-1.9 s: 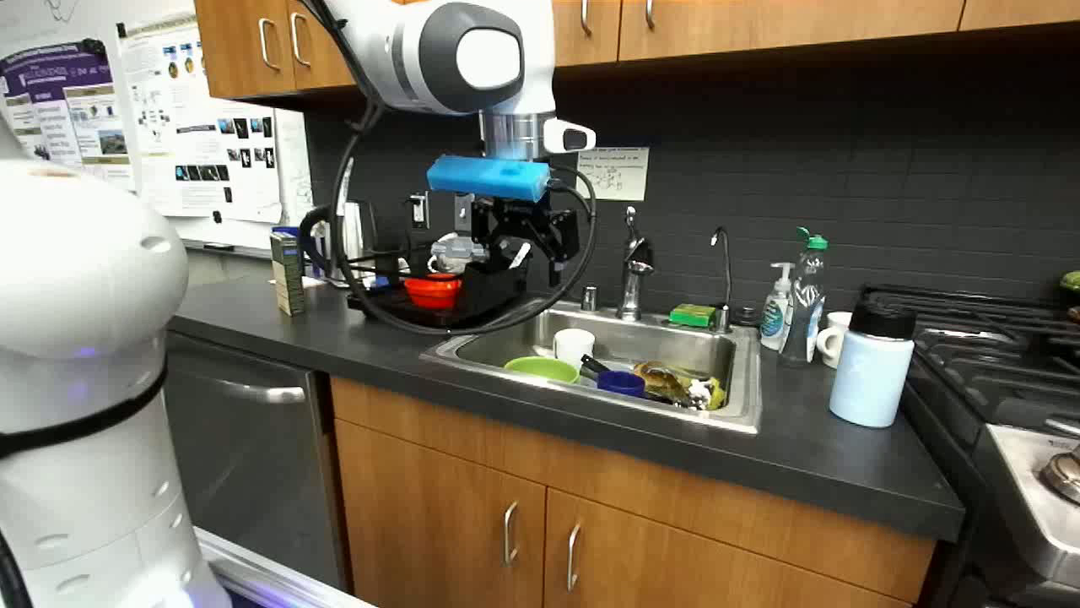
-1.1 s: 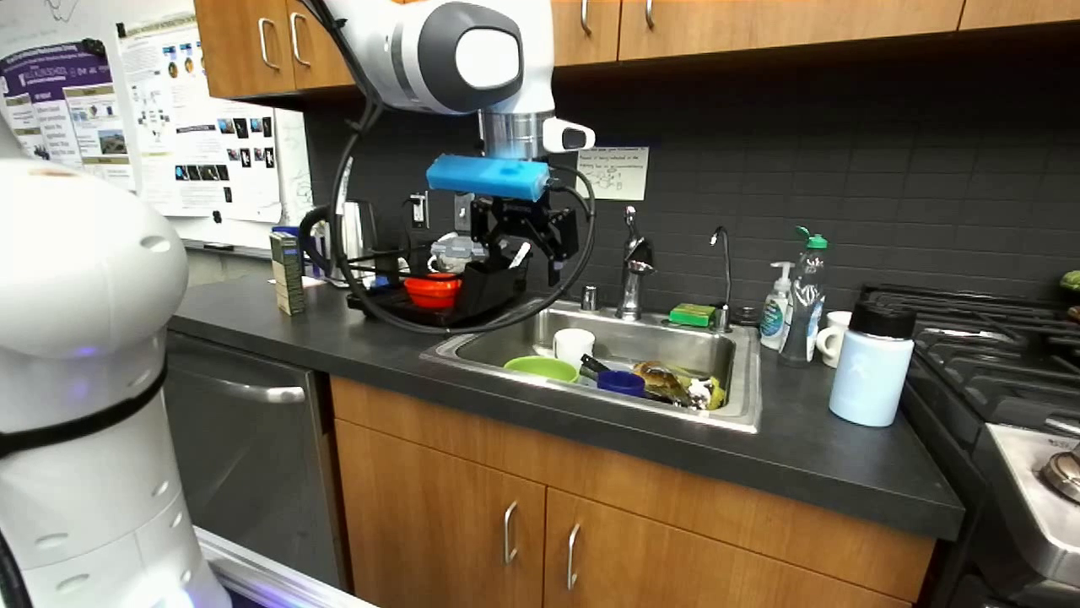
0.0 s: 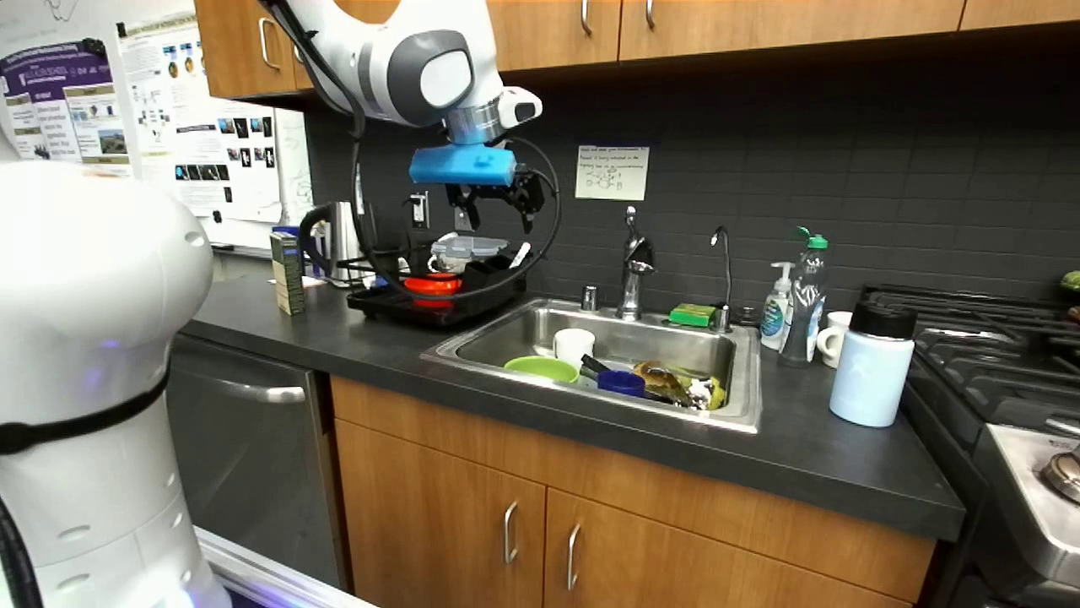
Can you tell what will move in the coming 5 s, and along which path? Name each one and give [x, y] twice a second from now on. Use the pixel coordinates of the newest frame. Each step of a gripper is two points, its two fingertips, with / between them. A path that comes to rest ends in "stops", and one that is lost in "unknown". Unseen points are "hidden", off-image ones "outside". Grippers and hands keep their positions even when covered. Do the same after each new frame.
gripper: [528, 235]/[480, 232] [524, 196]/[475, 197] [510, 203]/[459, 203] [497, 236]/[446, 234] [496, 256]/[447, 250] [517, 247]/[474, 236] [515, 269]/[474, 256] [516, 275]/[476, 262] [520, 284]/[480, 271] [522, 282]/[483, 269] [532, 288]/[494, 276]

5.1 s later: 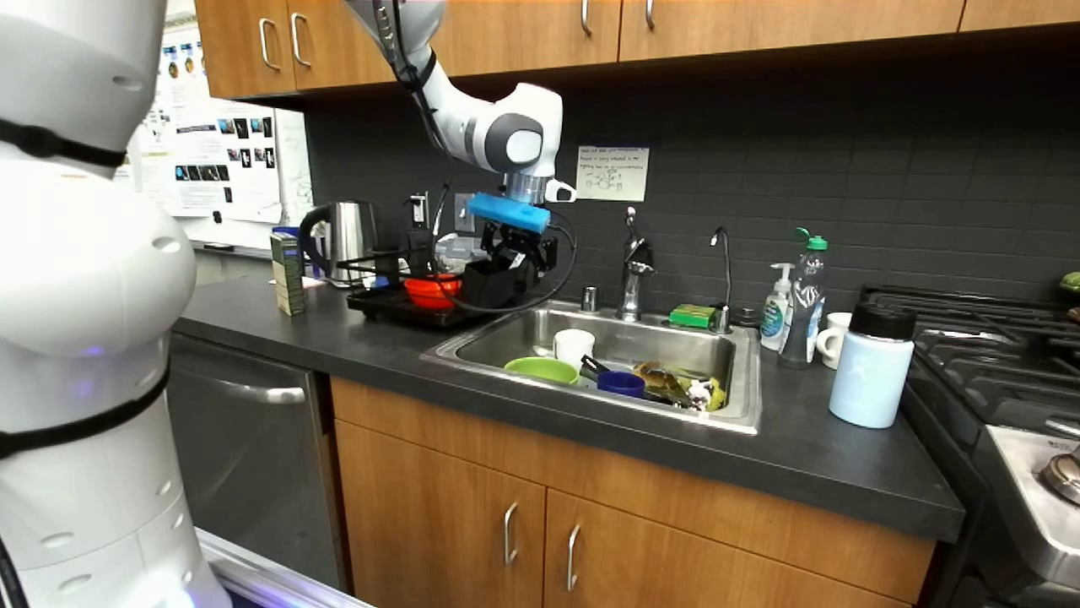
black utensil holder: [491, 284] [490, 289] [488, 291] [489, 289] [491, 287] [491, 287] [488, 286] [482, 284] [475, 282] stops
gripper: [533, 288]/[495, 276] [529, 303]/[491, 292] [520, 309]/[487, 301] [501, 304]/[489, 301] [494, 299]/[492, 298] [493, 299]/[492, 298] [493, 297]/[491, 297] [489, 294]/[488, 294] [483, 292]/[481, 292] [473, 291]/[471, 291] [478, 283]/[476, 284]

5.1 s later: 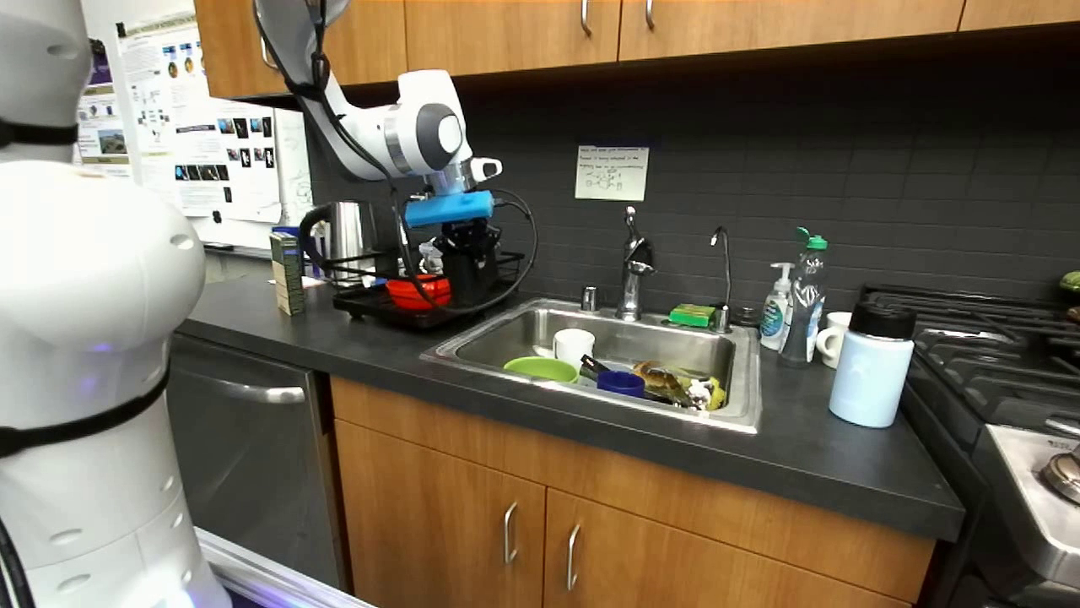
black utensil holder: [471, 275] [461, 264] [445, 250] [431, 242] [418, 240] [407, 239] [400, 238] [385, 235] [362, 233] [338, 230] [325, 224]
gripper: [480, 282]/[478, 282] [475, 272]/[473, 272] [460, 254]/[458, 255] [444, 234]/[442, 234] [431, 227]/[429, 227] [419, 219]/[417, 219] [417, 218]/[414, 218] [397, 214]/[395, 214] [383, 213]/[381, 213] [353, 207]/[351, 207] [334, 205]/[332, 205]

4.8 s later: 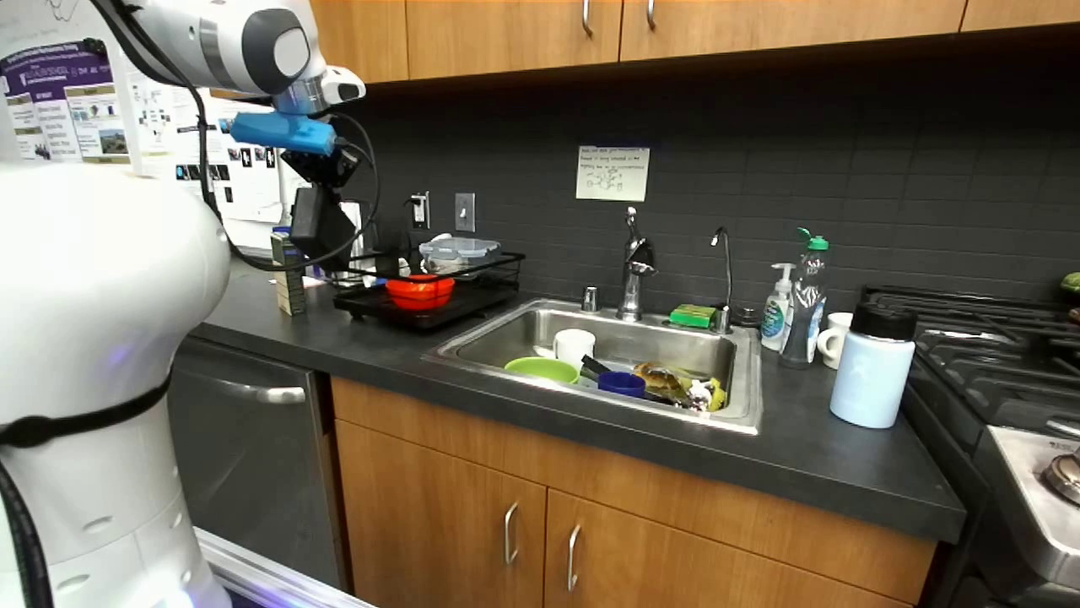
black utensil holder: [324, 228] [328, 218] [340, 204] [343, 212] [344, 221] [345, 229] [343, 238] [343, 238] [354, 240] [358, 245] [361, 250]
gripper: [337, 207]/[335, 206] [341, 196]/[339, 195] [354, 183]/[352, 182] [356, 193]/[354, 193] [355, 193]/[353, 193] [355, 203]/[353, 202] [346, 219]/[344, 218] [342, 217]/[341, 216] [353, 219]/[351, 219] stops

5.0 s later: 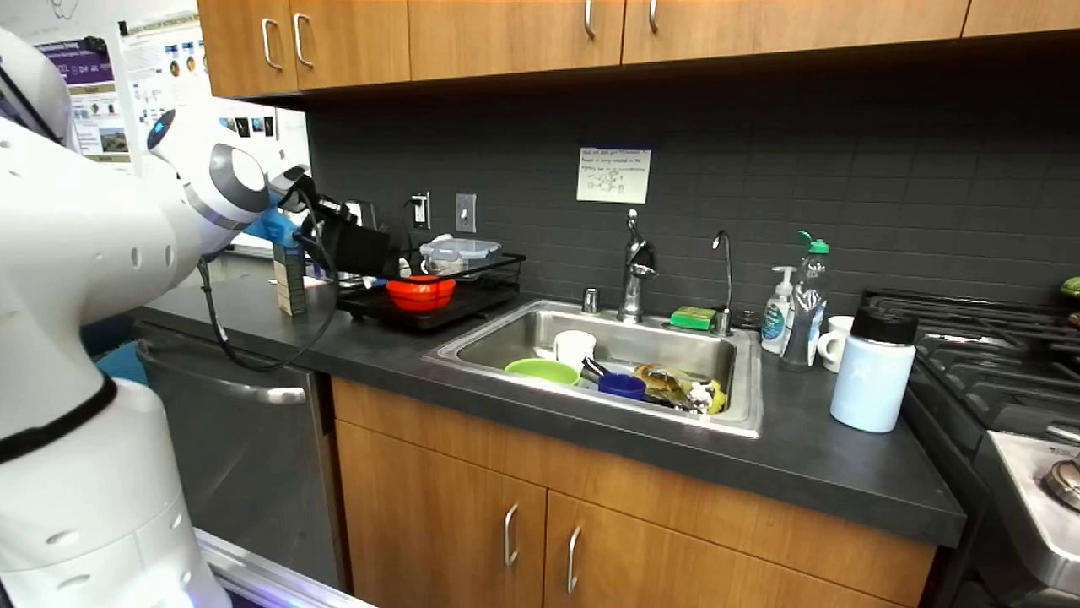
gripper: [355, 222]/[353, 222] [366, 217]/[365, 217] [387, 216]/[386, 216] [395, 218]/[393, 218] [405, 214]/[395, 214] [413, 206]/[390, 207] [413, 177]/[380, 181] [386, 171]/[352, 182] [366, 173]/[338, 185] [343, 180]/[321, 190] [354, 198]/[336, 198]

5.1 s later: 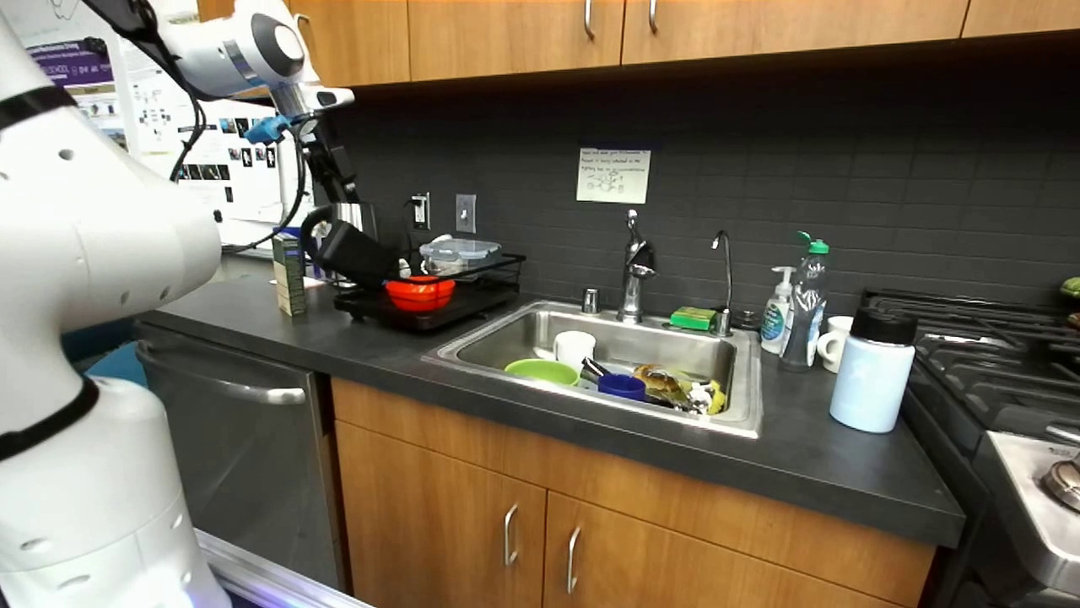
gripper: [354, 204]/[337, 203] [348, 225]/[335, 219] [354, 221]/[340, 216] [376, 207]/[363, 203] [396, 209]/[384, 207] [385, 214]/[372, 215] [378, 219]/[365, 219] [372, 225]/[359, 224] [365, 231]/[352, 230] [362, 237]/[349, 236] [361, 245]/[348, 244]

